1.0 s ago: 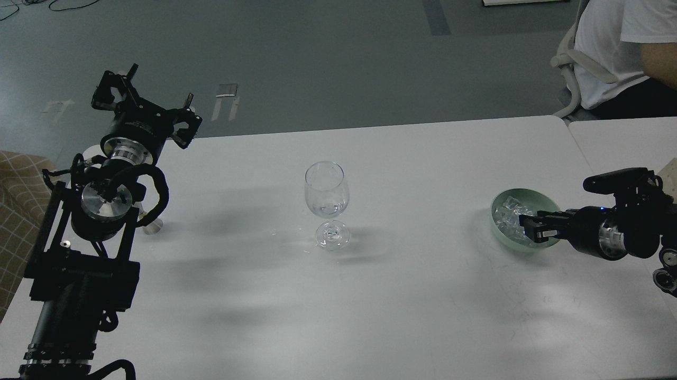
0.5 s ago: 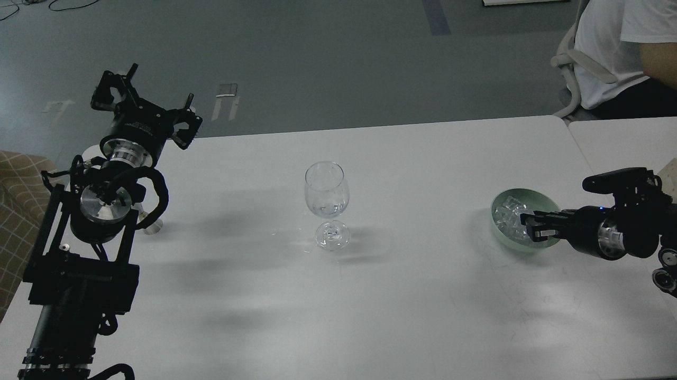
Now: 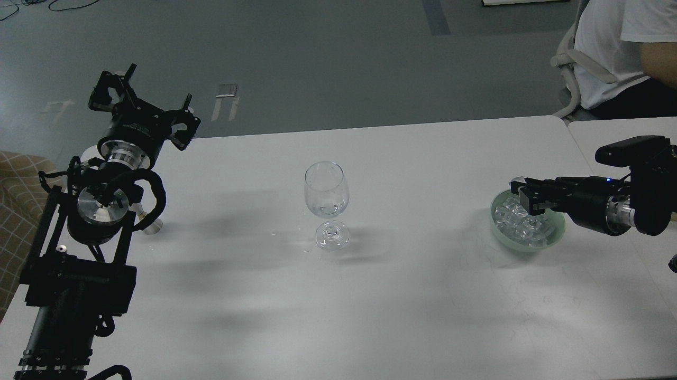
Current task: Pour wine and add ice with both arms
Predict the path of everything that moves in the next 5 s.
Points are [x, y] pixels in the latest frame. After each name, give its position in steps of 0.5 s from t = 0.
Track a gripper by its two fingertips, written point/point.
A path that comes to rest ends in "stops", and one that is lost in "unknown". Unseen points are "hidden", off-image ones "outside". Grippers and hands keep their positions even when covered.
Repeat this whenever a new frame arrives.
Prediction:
clear ice cube: [518, 183] [444, 164] [370, 145] [340, 146] [325, 152] [317, 155] [322, 182] [329, 206] stops
robot's left gripper: [134, 67]/[185, 95] [130, 66]/[181, 93] [121, 64]/[174, 91] [121, 65]/[174, 92] [116, 65]/[170, 91] [115, 68]/[169, 94] [115, 70]/[168, 96] [113, 72]/[167, 97] [114, 72]/[167, 98] [116, 79]/[169, 104] [120, 80]/[172, 106]
robot's right gripper: [514, 187]/[517, 187] [424, 133]/[425, 133] [358, 147]/[359, 147] [336, 156]/[337, 156] [326, 163]/[327, 162] [312, 162]/[318, 161] [310, 165]/[325, 161] [306, 148]/[338, 142] [373, 26]/[397, 51] [484, 0]/[454, 50] [562, 18]/[507, 52]

